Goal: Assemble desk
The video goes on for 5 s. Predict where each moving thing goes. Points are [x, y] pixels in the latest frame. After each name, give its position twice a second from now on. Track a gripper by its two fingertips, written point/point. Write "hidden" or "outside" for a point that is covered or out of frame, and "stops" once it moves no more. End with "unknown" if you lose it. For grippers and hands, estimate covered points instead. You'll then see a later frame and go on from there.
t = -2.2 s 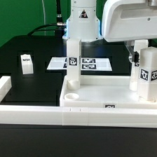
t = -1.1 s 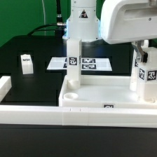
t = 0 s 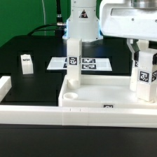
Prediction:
white desk leg: [147, 75] [148, 76] [149, 75] [149, 75] [149, 75] [149, 76] [150, 76] [147, 76] [147, 76] [149, 76] [151, 77]
gripper: [141, 61]/[155, 63] [143, 60]/[154, 64] [135, 56]/outside [136, 58]/outside [137, 62]/outside [137, 65]/outside [145, 64]/outside [143, 63]/outside [142, 63]/[156, 65] [147, 62]/outside [151, 63]/outside

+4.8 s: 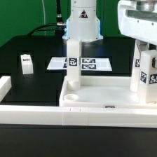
white desk leg: [150, 77] [152, 77] [152, 77] [152, 77] [152, 77] [152, 77] [152, 77] [151, 77] [149, 77] [145, 78] [143, 78]
white desk top: [109, 94] [109, 94] [109, 94] [109, 94] [109, 94] [109, 94] [109, 94] [109, 94] [109, 94] [107, 94] [105, 93]
gripper: [148, 63]/outside [155, 63]/outside [153, 61]/outside [147, 62]/outside [145, 63]/outside [140, 64]/outside [140, 64]/outside [148, 64]/outside [146, 64]/outside [141, 64]/[154, 66] [141, 63]/[151, 66]

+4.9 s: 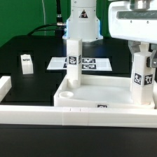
white desk leg: [143, 78] [144, 78] [144, 78] [144, 78] [144, 78] [144, 78] [145, 78] [147, 78] [147, 78] [148, 78] [149, 78]
white desk top: [105, 93] [105, 93] [105, 93] [105, 93] [105, 93] [105, 93] [105, 94] [106, 94] [107, 95] [108, 95] [109, 95]
gripper: [141, 63]/[151, 66] [136, 62]/outside [131, 63]/outside [135, 64]/outside [136, 65]/outside [134, 66]/outside [142, 65]/[155, 64] [141, 65]/[156, 64] [144, 64]/outside [145, 63]/outside [139, 62]/outside

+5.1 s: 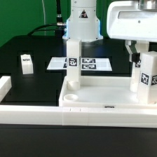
white desk leg: [149, 78] [149, 78] [149, 78] [149, 78] [149, 78] [146, 78] [139, 78] [136, 78] [133, 78] stops
white desk top: [109, 95] [109, 95] [109, 95] [109, 95] [108, 94] [106, 94] [102, 92] [101, 91] [100, 91] stops
white desk leg: [74, 61] [74, 61] [74, 61] [74, 61] [74, 61] [74, 60] [76, 57] [76, 57] stops
gripper: [139, 62]/outside [138, 63]/outside [139, 65]/outside [137, 67]/outside [144, 66]/[156, 64] [141, 65]/[156, 65] [135, 65]/[150, 67] [126, 64]/[149, 67] [110, 37]/[142, 37] [95, 35]/[127, 35] [92, 34]/[124, 35]

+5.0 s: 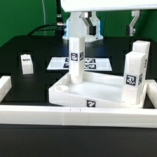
gripper: [92, 34]/[124, 35] [47, 28]/[79, 27] [39, 31]/[70, 31] [15, 49]/[43, 49] [5, 51]/[32, 51] [3, 55]/[29, 55] [10, 63]/[35, 62] [14, 65]/[38, 63] [11, 65]/[34, 64] [13, 66]/[36, 64] [12, 68]/[35, 66]

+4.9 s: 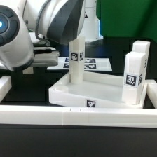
gripper: [12, 68]/[34, 66] [12, 66]/[34, 65] [10, 66]/[33, 65] [18, 67]/[28, 67] [22, 61]/[23, 61] [22, 51]/[22, 51] [21, 50]/[21, 50] [15, 54]/[31, 53] [12, 59]/[35, 57] [15, 67]/[37, 65] [17, 68]/[38, 66]

